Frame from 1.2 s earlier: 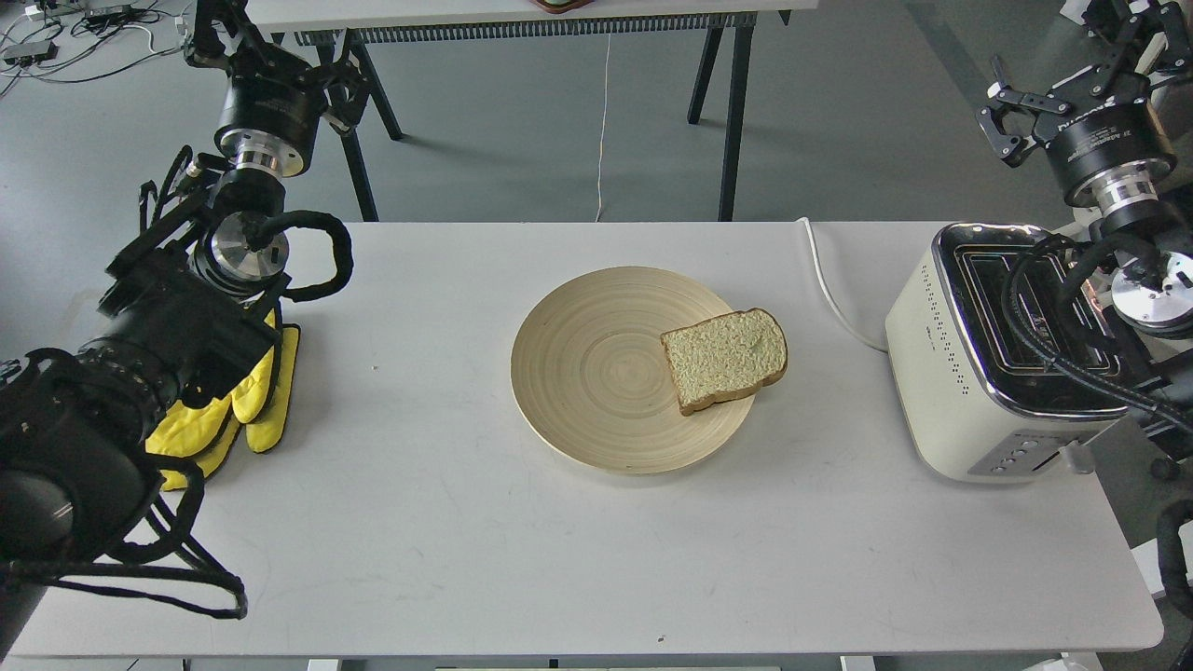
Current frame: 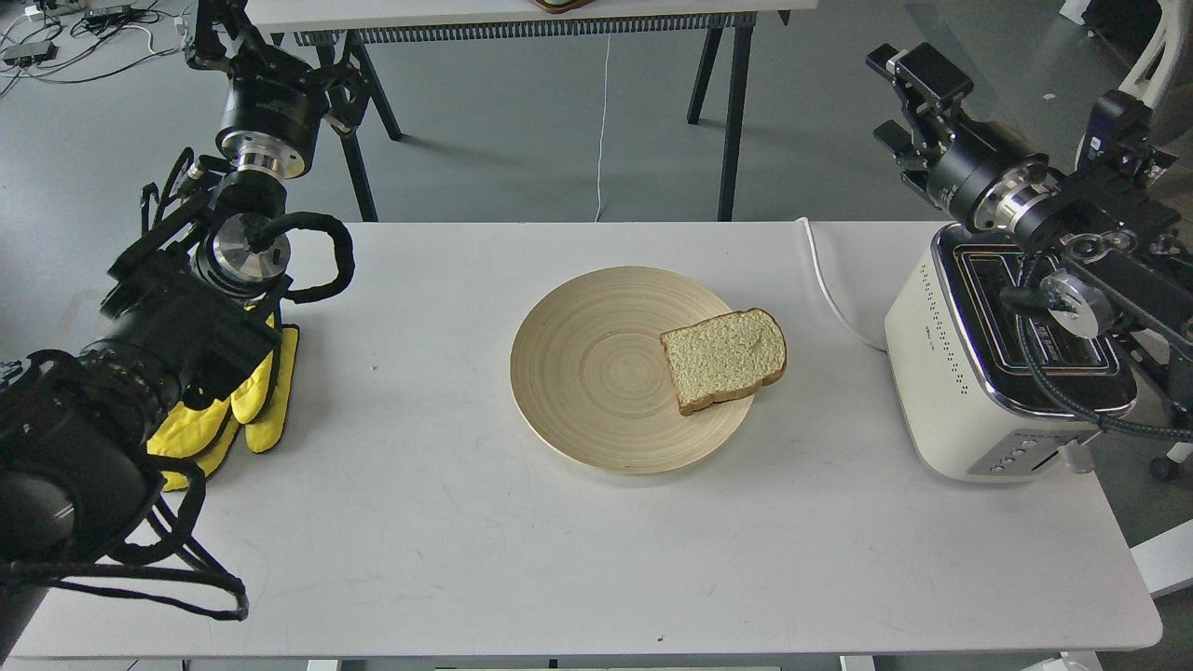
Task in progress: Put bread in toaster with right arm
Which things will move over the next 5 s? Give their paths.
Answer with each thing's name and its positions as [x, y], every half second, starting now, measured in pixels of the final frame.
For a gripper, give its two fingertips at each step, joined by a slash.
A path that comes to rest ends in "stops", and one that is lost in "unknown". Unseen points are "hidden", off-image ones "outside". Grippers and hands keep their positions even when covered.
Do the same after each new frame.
slice of bread: [723, 358] [723, 358] [723, 358] [723, 358] [718, 357] [732, 326] [897, 206] [1054, 195] [1045, 258] [1060, 263] [1033, 281]
robot's right gripper: [861, 81]/[874, 143] [783, 259]/[821, 283] [762, 308]/[801, 329] [754, 322]/[788, 341] [759, 335]/[769, 341] [763, 308]/[764, 309] [954, 124]/[954, 124] [1159, 151]/[1159, 151] [1104, 218]/[1104, 218] [1126, 219]/[1127, 219] [1102, 245]/[1103, 245]

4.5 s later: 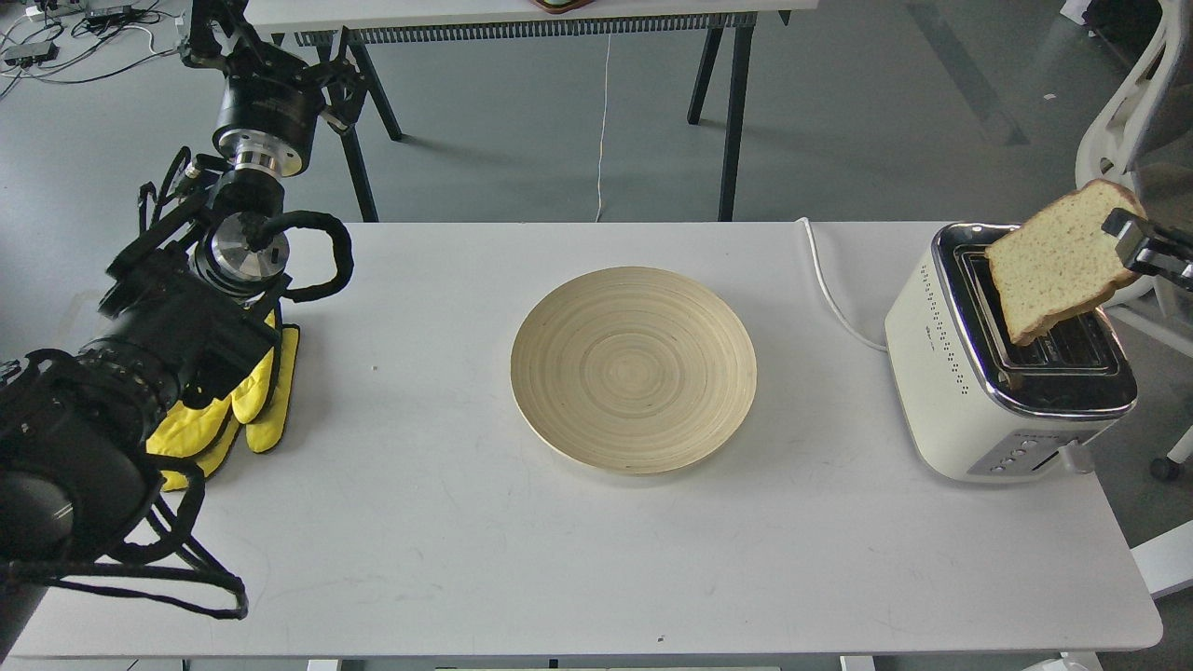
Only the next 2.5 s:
slice of bread: [1062, 261] [1035, 279] [1008, 298] [999, 304] stops
robot's right gripper: [1126, 219]/[1126, 219] [1104, 242]/[1105, 242] [1031, 242]/[1101, 255] [1012, 33]/[1034, 101] outside/[956, 13] unknown

